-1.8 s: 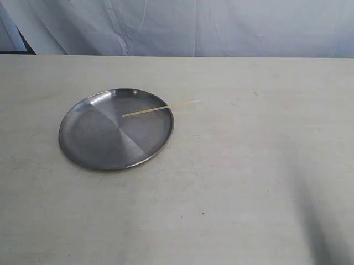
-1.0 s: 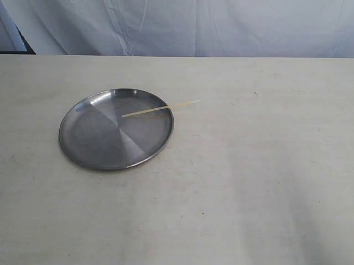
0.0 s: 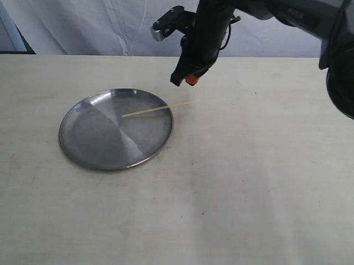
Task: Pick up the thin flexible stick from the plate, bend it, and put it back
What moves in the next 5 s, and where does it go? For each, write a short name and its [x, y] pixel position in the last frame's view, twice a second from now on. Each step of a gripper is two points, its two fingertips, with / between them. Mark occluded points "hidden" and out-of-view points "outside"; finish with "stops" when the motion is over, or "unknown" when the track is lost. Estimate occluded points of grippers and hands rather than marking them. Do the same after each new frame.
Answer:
thin yellow flexible stick: [161, 108] [161, 108] [161, 108] [159, 115] [155, 116] [140, 99] [132, 100] [140, 143] [134, 162] [104, 145] [86, 145]
left gripper: outside outside outside outside outside outside outside outside outside [33, 67]/[37, 86] [38, 73]/[40, 90]
right gripper: [191, 84]/[194, 82] [154, 104]/[163, 97] [153, 117]/[160, 110] [154, 120]/[159, 115] [150, 118]/[153, 115] [133, 101]/[136, 98] [123, 102]/[125, 98] [129, 144]/[128, 139] [120, 161]/[118, 154] [89, 137]/[88, 132] [68, 129]/[67, 123]

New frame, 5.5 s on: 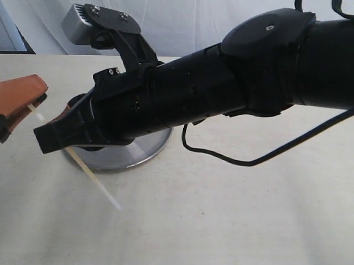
thin yellow flexible stick: [75, 157] [71, 155] [66, 152] [66, 147] [70, 147] [77, 129] [75, 117] [84, 116] [90, 130] [89, 121] [88, 112]
left gripper: [45, 83]/[45, 97] [51, 89]/[51, 98] [56, 94]/[56, 100] [57, 87]/[57, 92] [57, 89]/[57, 94] [59, 95]/[59, 100] [65, 69]/[65, 74] [91, 50]/[92, 56] [106, 90]/[106, 96] [105, 89]/[105, 95] [104, 88]/[104, 95]
right gripper: [52, 130]/[51, 125] [66, 143]/[61, 133] [80, 155]/[71, 142] [110, 184]/[89, 161] [116, 209]/[102, 193] [111, 159]/[107, 153] [92, 164]/[89, 156] [114, 174]/[110, 167] [111, 166]/[107, 159] [108, 148]/[104, 140] [105, 130]/[101, 122]

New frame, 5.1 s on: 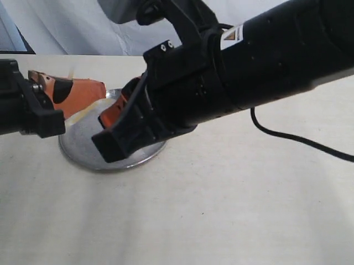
thin yellow flexible stick: [87, 110] [79, 131] [82, 121] [89, 107] [102, 115] [120, 110] [121, 112] [112, 125] [110, 128] stops
left gripper: [104, 88]/[104, 94] [100, 77]/[100, 83] [102, 81]/[102, 87] [101, 62]/[101, 68] [96, 31]/[97, 39] [65, 8]/[67, 15] outside outside outside outside outside
right gripper: [105, 126]/[101, 118] [102, 176]/[99, 169] [107, 149]/[104, 141] [127, 127]/[124, 120] [142, 139]/[141, 133] [145, 130]/[146, 124] [161, 115]/[162, 107] [189, 105]/[188, 92] [249, 99]/[242, 81] [295, 88]/[291, 77] outside

